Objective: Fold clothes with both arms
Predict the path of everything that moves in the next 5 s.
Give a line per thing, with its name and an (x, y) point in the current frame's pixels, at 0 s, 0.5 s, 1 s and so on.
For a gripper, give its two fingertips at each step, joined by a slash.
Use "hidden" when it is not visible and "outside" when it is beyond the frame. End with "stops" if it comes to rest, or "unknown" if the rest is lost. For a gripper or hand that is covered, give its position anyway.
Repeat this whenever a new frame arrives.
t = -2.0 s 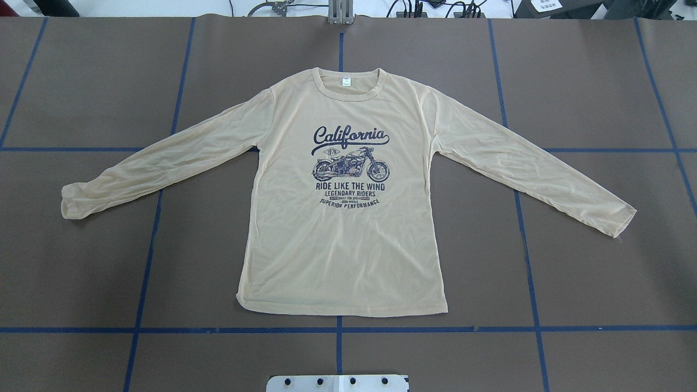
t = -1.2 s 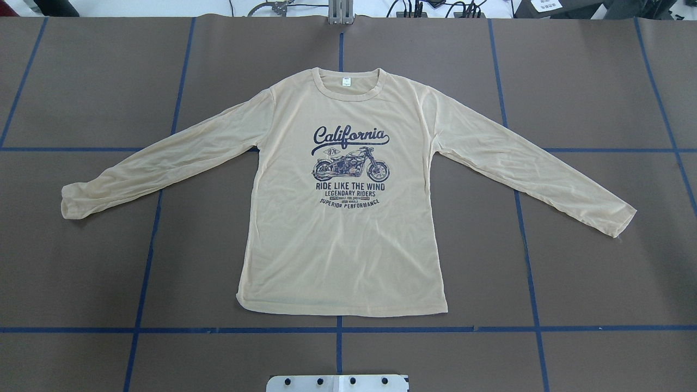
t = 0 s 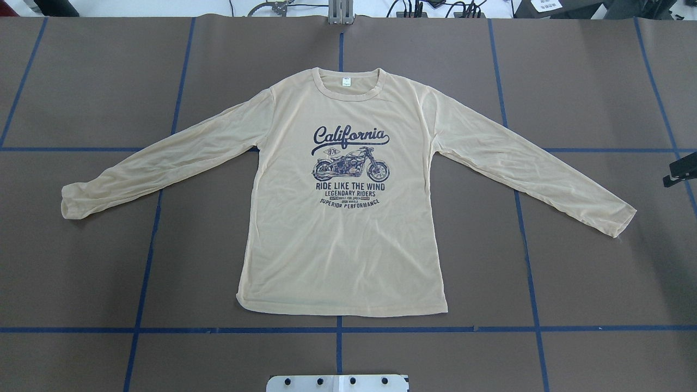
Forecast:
cream long-sleeve shirt: (345, 186) (345, 186) (345, 186) (345, 186) (345, 186) (345, 186) (345, 186) (344, 186) (335, 185) (328, 184) (321, 184)
robot's right gripper: (667, 184)/outside (634, 196)/(670, 202) (620, 202)/(652, 209) (618, 204)/(647, 211) (619, 205)/(642, 211) (622, 208)/(636, 211) (628, 208)/(628, 208) (588, 175)/(588, 175) (487, 109)/(487, 110) (414, 69)/(415, 69) (331, 58)/(332, 58)

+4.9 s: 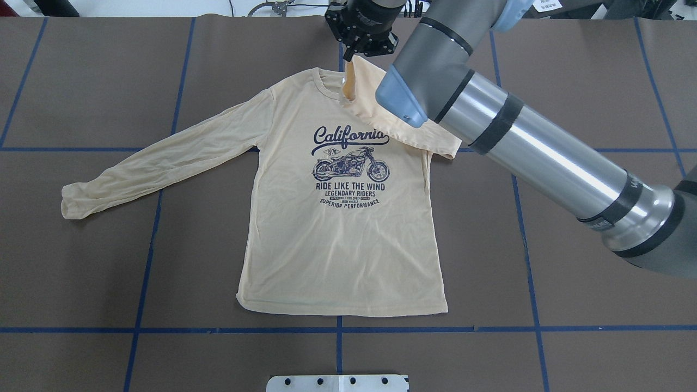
robot's left gripper: outside outside outside outside outside outside outside/(30, 162) (16, 171)/(46, 181) (37, 185)/(65, 193) (51, 184)/(76, 190) (59, 186)/(81, 192)
robot's right gripper: (347, 58)/(348, 58) (277, 66)/(277, 66) (254, 93)/(254, 93) (246, 96)/(256, 98) (225, 80)/(272, 96) (335, 93)/(377, 113) (425, 107)/(463, 128) (448, 111)/(485, 131) (453, 113)/(490, 133) stops

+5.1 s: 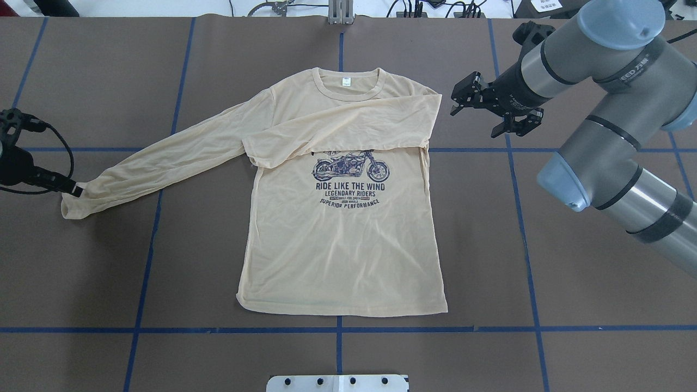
cream long-sleeve shirt: (317, 189) (317, 189) (317, 189) (317, 189) (332, 188) (337, 190) (342, 192) stops
robot's left gripper: (60, 187)/(81, 192) (65, 191)/(81, 195) (72, 192)/(73, 193) (95, 152)/(96, 152) (199, 98)/(200, 98) (272, 69)/(273, 69) (342, 61)/(343, 60) (383, 75)/(384, 74) (389, 85)/(389, 84) (407, 87)/(409, 87) (404, 88)/(427, 78)
robot's right gripper: (454, 113)/(491, 133) (454, 113)/(491, 133) (456, 114)/(493, 135) (473, 121)/(510, 141) (505, 126)/(543, 143) (525, 120)/(563, 137) (540, 117)/(579, 133) (542, 117)/(581, 133) (547, 116)/(585, 132) (564, 119)/(604, 135) (568, 122)/(607, 138)

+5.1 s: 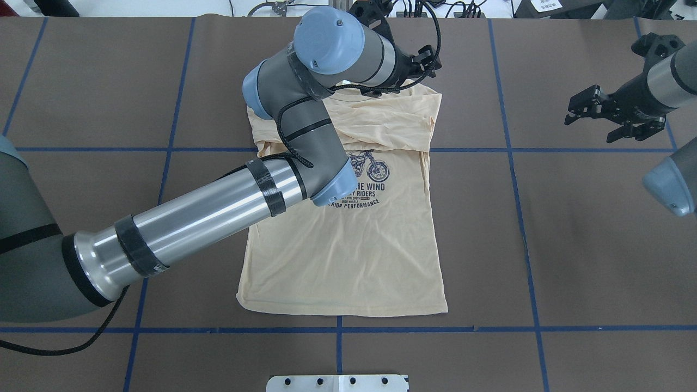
robot's left gripper: (402, 87)/(429, 75) (350, 99)/(386, 82) (257, 116)/(293, 106) (189, 130)/(228, 125) (163, 133)/(203, 130) (162, 133)/(203, 130) (163, 133)/(203, 130) (163, 133)/(203, 131) (162, 133)/(202, 130) (162, 133)/(203, 130) (170, 143)/(209, 134)
robot's right gripper: (568, 121)/(607, 138) (525, 120)/(562, 141) (453, 163)/(487, 190) (426, 236)/(457, 264) (430, 285)/(458, 314) (433, 291)/(459, 317) (431, 295)/(457, 321) (431, 298)/(456, 322) (434, 301)/(453, 319) (443, 309)/(443, 309) (445, 307)/(445, 307)

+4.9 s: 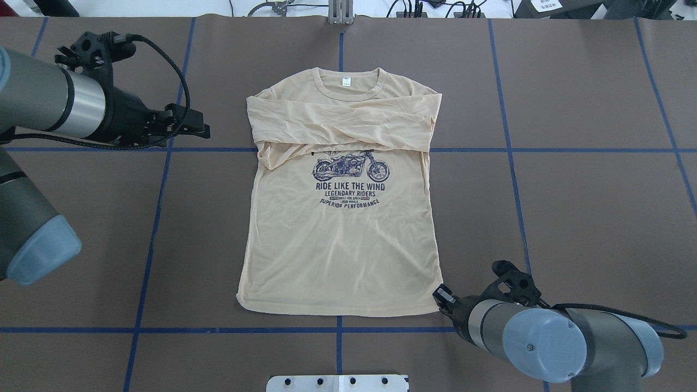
cream long-sleeve shirt: (343, 194) (344, 194) (345, 194) (345, 194) (345, 194) (345, 194) (346, 197) (347, 210) (344, 217) (341, 197) (342, 178)
robot's left gripper: (167, 140)/(207, 133) (198, 201)/(237, 184) (226, 277)/(259, 261) (235, 305)/(262, 293) (237, 305)/(259, 296) (244, 302)/(253, 298) (246, 293)/(247, 293) (247, 335)/(247, 335) (250, 347)/(250, 346) (238, 238)/(238, 238) (241, 182)/(241, 182)
robot's right gripper: (444, 307)/(444, 307) (450, 310)/(450, 310) (454, 311)/(454, 311) (454, 312)/(454, 312) (454, 312)/(454, 312) (454, 311)/(454, 311) (455, 311)/(455, 311) (465, 325)/(465, 325) (477, 329)/(477, 329) (461, 240)/(461, 240) (455, 153)/(455, 153)

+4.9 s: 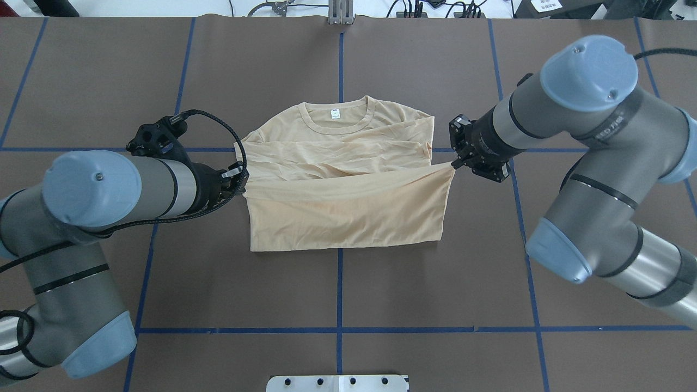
cream long-sleeve shirt: (342, 179) (341, 174) (340, 169) (340, 164) stops
robot's left gripper: (240, 188)/(241, 188) (245, 156)/(245, 155) (244, 134)/(245, 134) (248, 125)/(249, 125) (250, 122)/(250, 122) (247, 123)/(248, 123) (240, 115)/(246, 111) (230, 97)/(240, 92) (223, 97)/(235, 91) (215, 98)/(228, 91) (212, 98)/(226, 90)
robot's right gripper: (455, 165)/(455, 165) (445, 119)/(445, 119) (441, 103)/(441, 103) (434, 114)/(434, 114) (435, 119)/(435, 119) (433, 117)/(433, 117) (429, 109)/(433, 112) (422, 88)/(446, 106) (428, 129)/(453, 153) (430, 166)/(454, 193) (420, 196)/(444, 221)

